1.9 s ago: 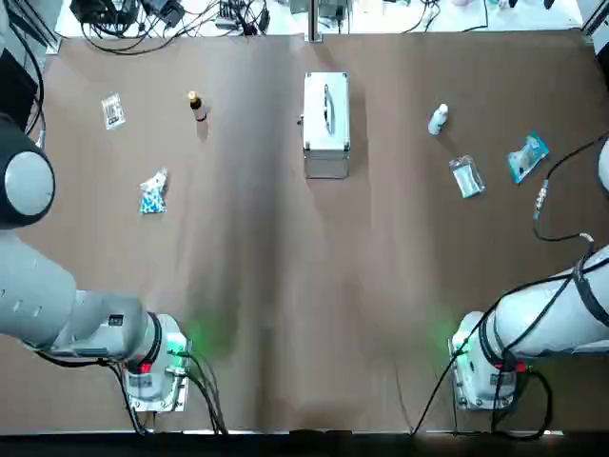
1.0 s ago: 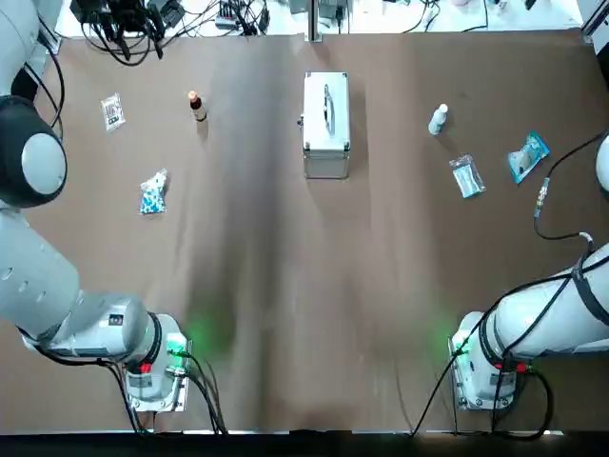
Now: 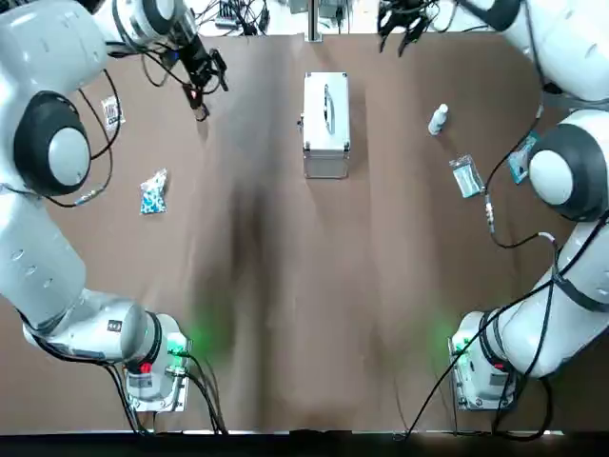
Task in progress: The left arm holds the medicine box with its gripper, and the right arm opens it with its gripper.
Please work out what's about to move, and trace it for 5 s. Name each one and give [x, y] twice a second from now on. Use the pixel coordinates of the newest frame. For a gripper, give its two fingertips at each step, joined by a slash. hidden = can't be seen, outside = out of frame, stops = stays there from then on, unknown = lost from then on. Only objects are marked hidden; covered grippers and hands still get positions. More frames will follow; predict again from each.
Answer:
left gripper: [202, 111]/[226, 90] [247, 120]/[258, 110] [279, 129]/[282, 126] [294, 133]/[296, 130] [300, 134]/[303, 131] stops
right gripper: [381, 51]/[400, 56] [346, 82]/[363, 83] [324, 96]/[339, 96] [321, 98]/[335, 99] [320, 97]/[335, 98] [322, 102]/[333, 103] [325, 103]/[330, 104] [326, 103]/[330, 104] [326, 104]/[330, 104] [327, 104]/[331, 105] [338, 97]/[342, 98]

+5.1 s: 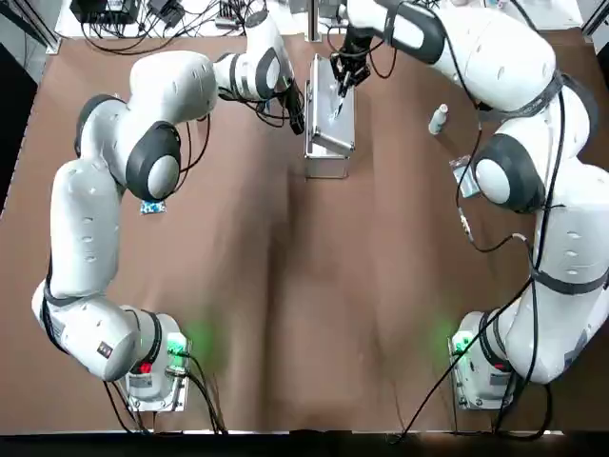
left gripper: [299, 134]/[303, 131] [299, 134]/[303, 131] [299, 134]/[303, 131] [299, 134]/[303, 131] [299, 134]/[303, 131] [298, 133]/[302, 130] [283, 112]/[287, 109] [226, 90]/[242, 76] [167, 65]/[194, 45] [141, 45]/[173, 35] [127, 30]/[160, 22]
right gripper: [340, 96]/[344, 97] [355, 92]/[359, 94] [366, 91]/[370, 93] [379, 92]/[391, 97] [392, 93]/[415, 102] [434, 60]/[455, 73] [517, 10]/[547, 16] outside outside outside outside

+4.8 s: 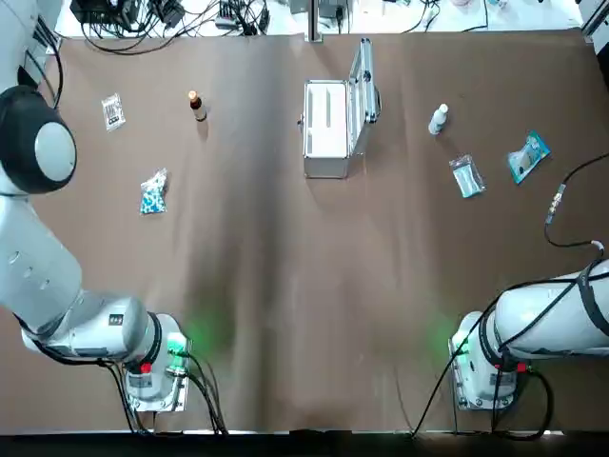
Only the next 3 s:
left gripper: [127, 30]/[160, 22] outside outside outside outside outside [136, 23]/[169, 24]

